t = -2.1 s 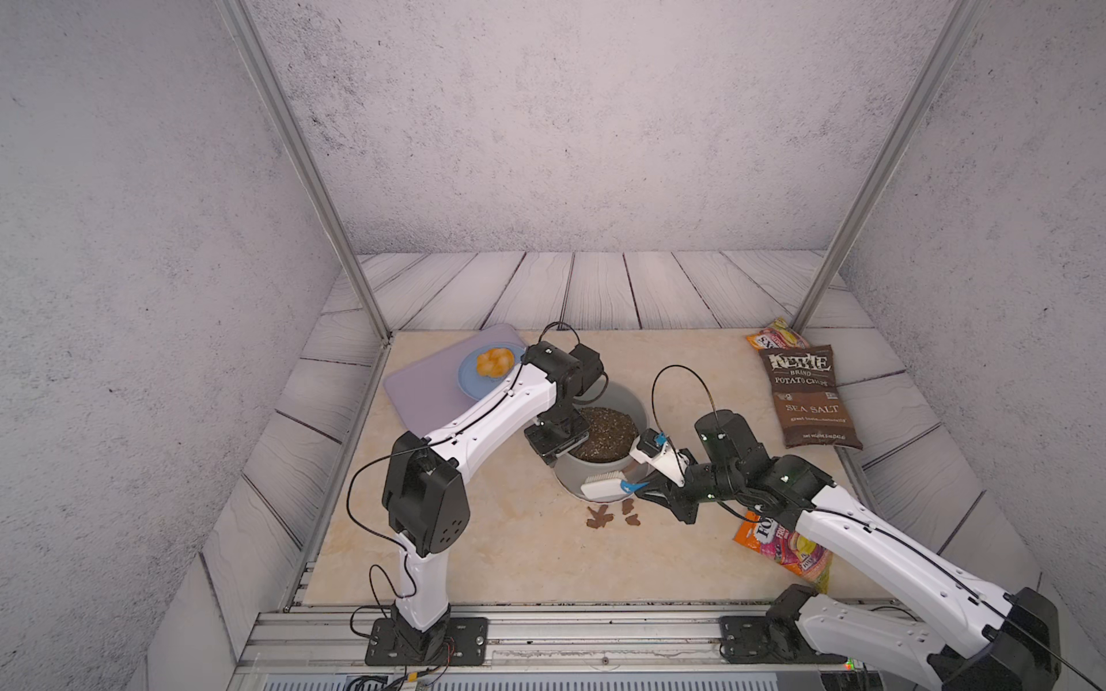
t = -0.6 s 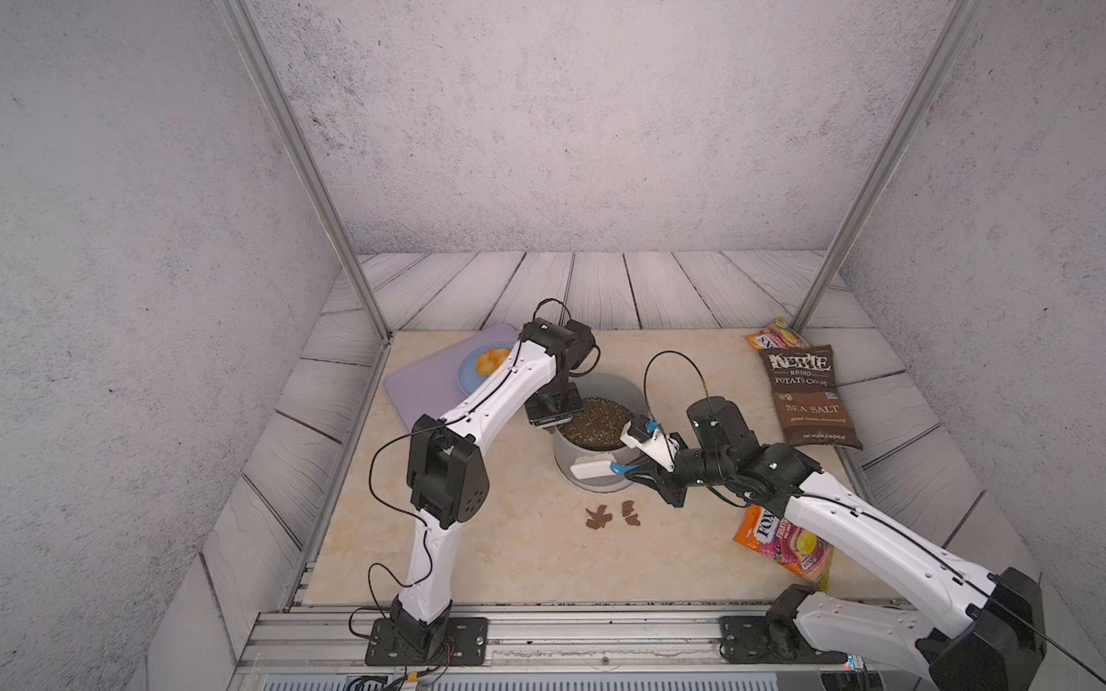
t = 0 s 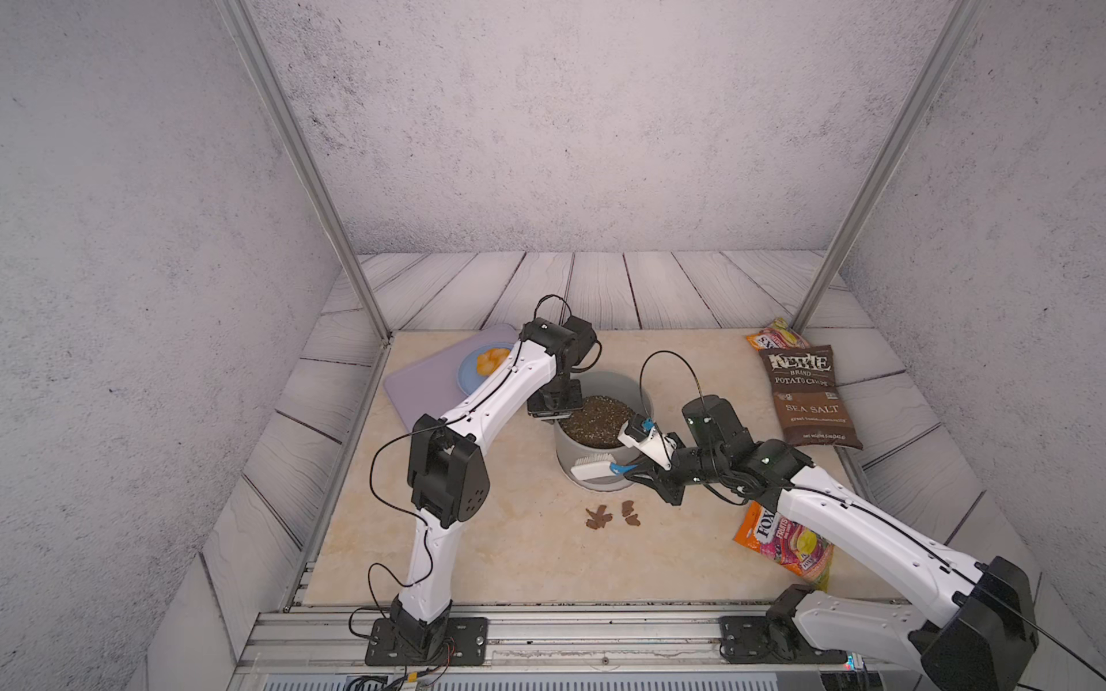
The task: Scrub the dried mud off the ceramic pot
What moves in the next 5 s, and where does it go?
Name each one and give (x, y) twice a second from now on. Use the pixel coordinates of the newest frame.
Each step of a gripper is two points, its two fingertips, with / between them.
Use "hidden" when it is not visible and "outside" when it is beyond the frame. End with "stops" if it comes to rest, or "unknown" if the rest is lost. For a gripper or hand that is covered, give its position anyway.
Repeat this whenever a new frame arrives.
white brush with blue handle: (615, 468) (629, 494) (616, 494) (615, 482) (618, 489) (613, 513) (605, 482) (613, 487) stops
robot's right gripper: (627, 475)/(629, 470) (638, 502)/(639, 498) (630, 509)/(631, 504) (626, 486)/(627, 482) (631, 492)/(633, 488) (625, 520)/(626, 515) (615, 489)/(616, 485) (625, 492)/(626, 488) (631, 506)/(633, 502) (627, 512)/(629, 507) (628, 487)/(629, 482)

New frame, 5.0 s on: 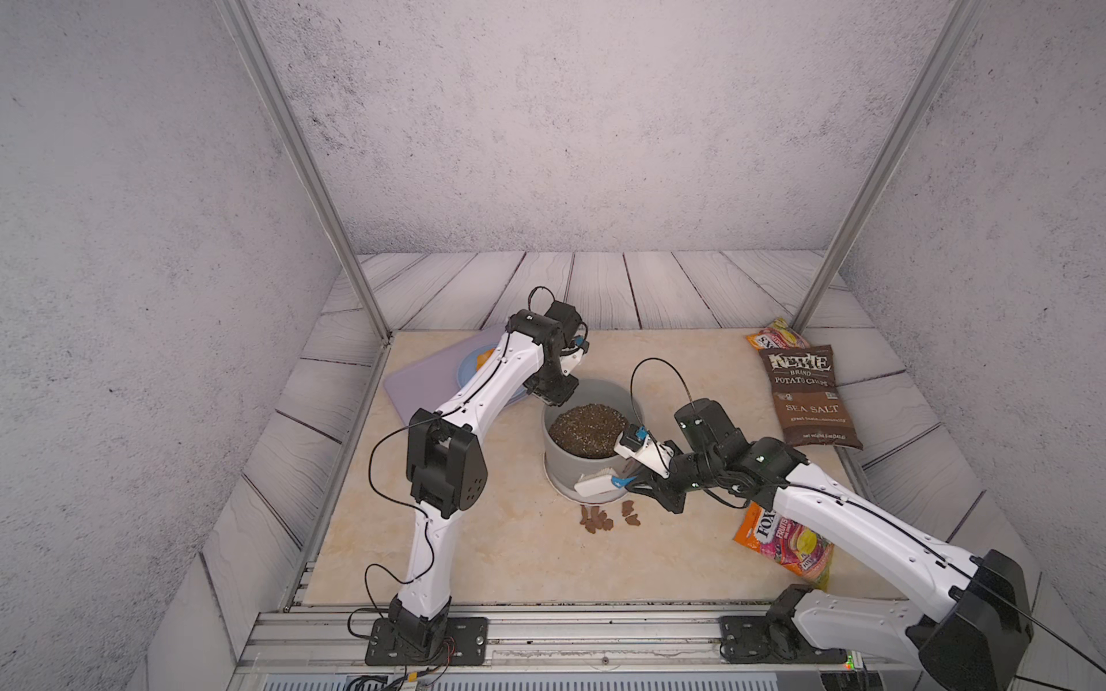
robot's left gripper: (552, 400)/(556, 403) (553, 400)/(557, 402) (553, 400)/(557, 402) (552, 399)/(557, 403) (537, 391)/(559, 404) (539, 421)/(567, 415) (554, 460)/(571, 450) (562, 458)/(568, 454) (558, 448)/(563, 446) (548, 433)/(553, 432) (548, 428)/(553, 427)
robot's right gripper: (628, 487)/(629, 482) (633, 491)/(634, 486) (638, 509)/(639, 504) (633, 512)/(634, 508) (630, 503)/(631, 499) (632, 496)/(634, 492) (636, 496)/(638, 491) (636, 496)/(638, 491) (631, 492)/(633, 487) (626, 486)/(628, 481) (633, 492)/(635, 488)

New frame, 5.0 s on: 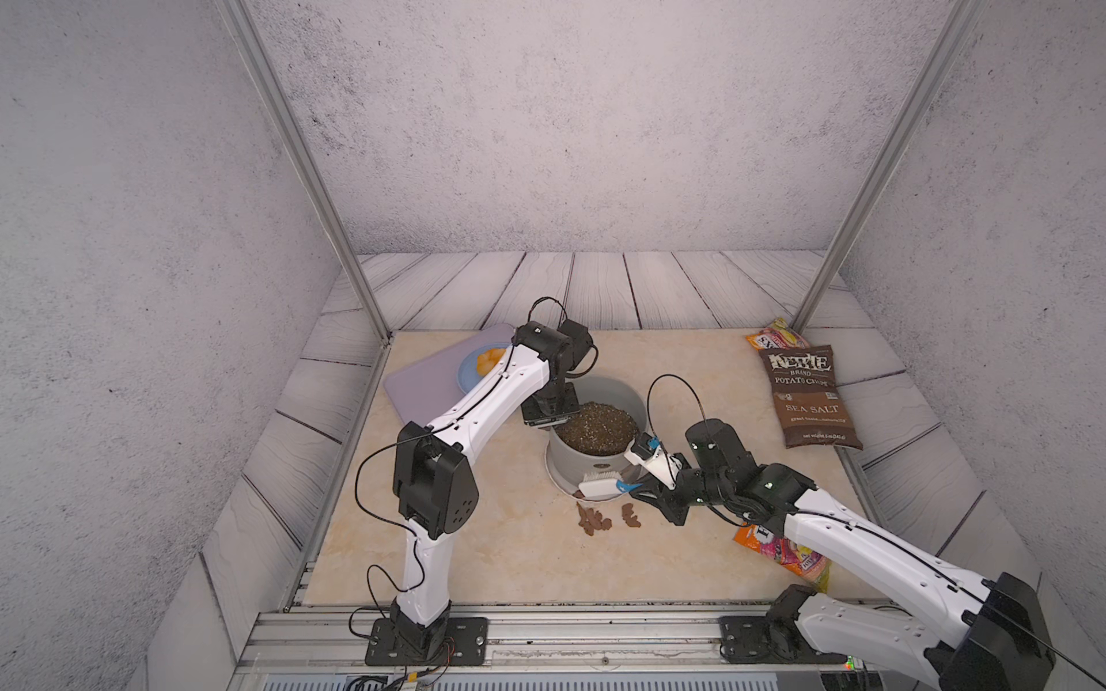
white brush with blue handle: (622, 487) (625, 492) (621, 499) (614, 479) (623, 490) (617, 511) (617, 490) (617, 485) (622, 495) (616, 516) (620, 502)
robot's left gripper: (548, 428)/(553, 427) (548, 427)/(553, 426) (548, 426)/(553, 425) (548, 426)/(553, 425) (550, 422)/(555, 422) (550, 419)/(555, 419) (554, 408)/(559, 409) stops
robot's right gripper: (633, 492)/(635, 488) (638, 496)/(640, 491) (633, 509)/(635, 504) (625, 485)/(627, 480) (636, 494)/(638, 490) (628, 526)/(629, 522) (625, 491)/(627, 487) (628, 489)/(630, 484) (634, 500)/(636, 496) (625, 518)/(627, 513) (617, 483)/(618, 479)

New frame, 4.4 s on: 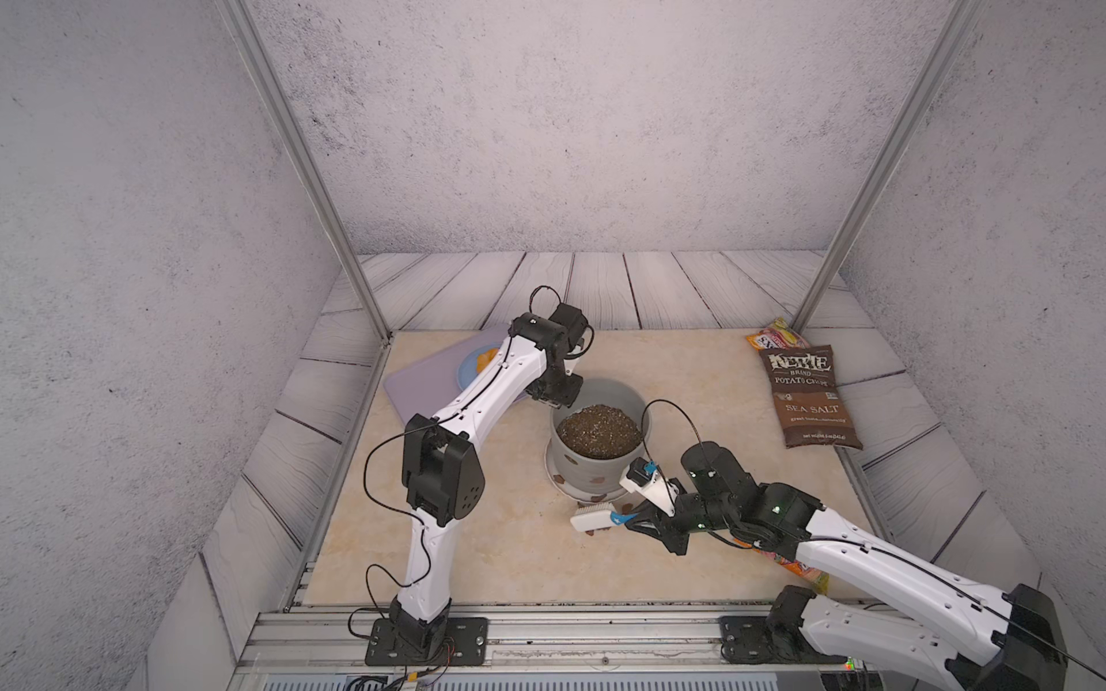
white brush with blue handle: (615, 518) (619, 505) (623, 492) (627, 507) (621, 506) (618, 489) (634, 469) (669, 437) (688, 422) (692, 423) (684, 437)
robot's left gripper: (557, 404)/(561, 406) (557, 405)/(561, 406) (557, 405)/(562, 406) (558, 404)/(562, 405) (560, 399)/(564, 402) (563, 392)/(565, 395) (569, 387)/(570, 390) (580, 384)/(582, 388) (588, 384)/(593, 396) (571, 362)/(585, 385) (502, 379)/(540, 400)
robot's right gripper: (627, 525)/(629, 520) (613, 482)/(614, 477) (633, 491)/(635, 487) (647, 513)/(649, 509) (630, 509)/(632, 505) (632, 497)/(633, 492) (646, 477)/(647, 473) (679, 448)/(682, 445) (697, 426)/(701, 425) (691, 435)/(696, 435) (677, 440)/(680, 442)

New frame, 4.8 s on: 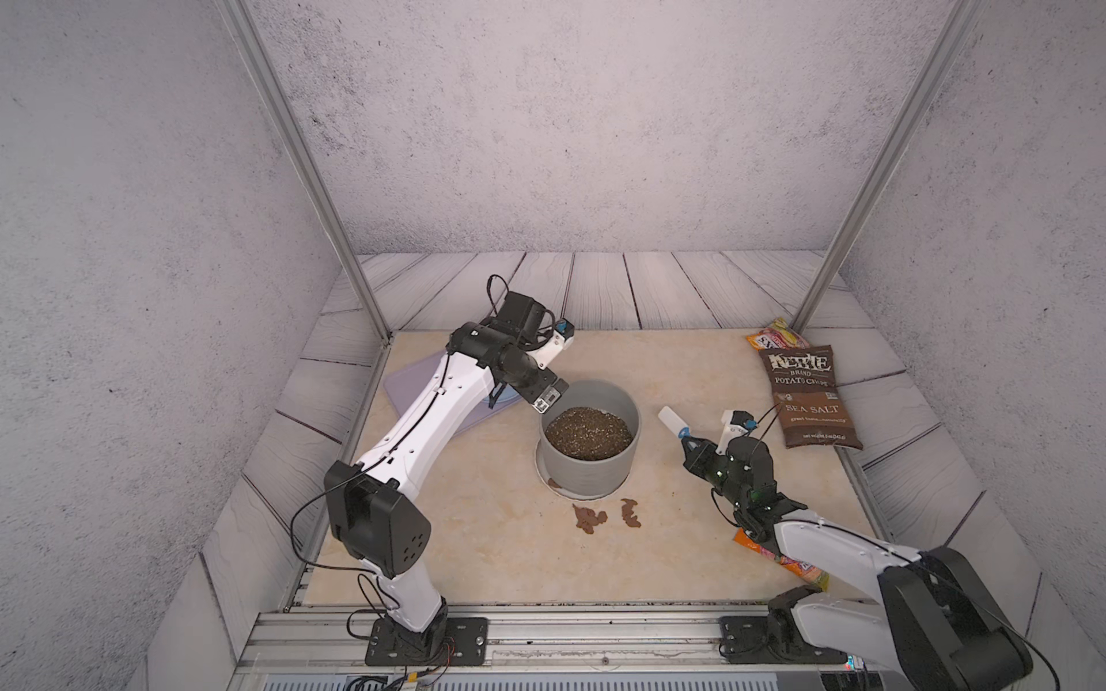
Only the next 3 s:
white brush with blue handle: (684, 434) (683, 442) (681, 450) stops
robot's left gripper: (527, 369)/(559, 397) (484, 399)/(525, 409) (477, 418)/(517, 421) (462, 424)/(503, 424) (454, 427)/(495, 427) (438, 426)/(479, 426) (424, 419)/(466, 416)
robot's right gripper: (684, 439)/(687, 440) (672, 442)/(676, 447) (673, 450)/(685, 467) (682, 469)/(703, 491) (695, 467)/(727, 490) (734, 408)/(777, 419) (735, 420)/(779, 429)

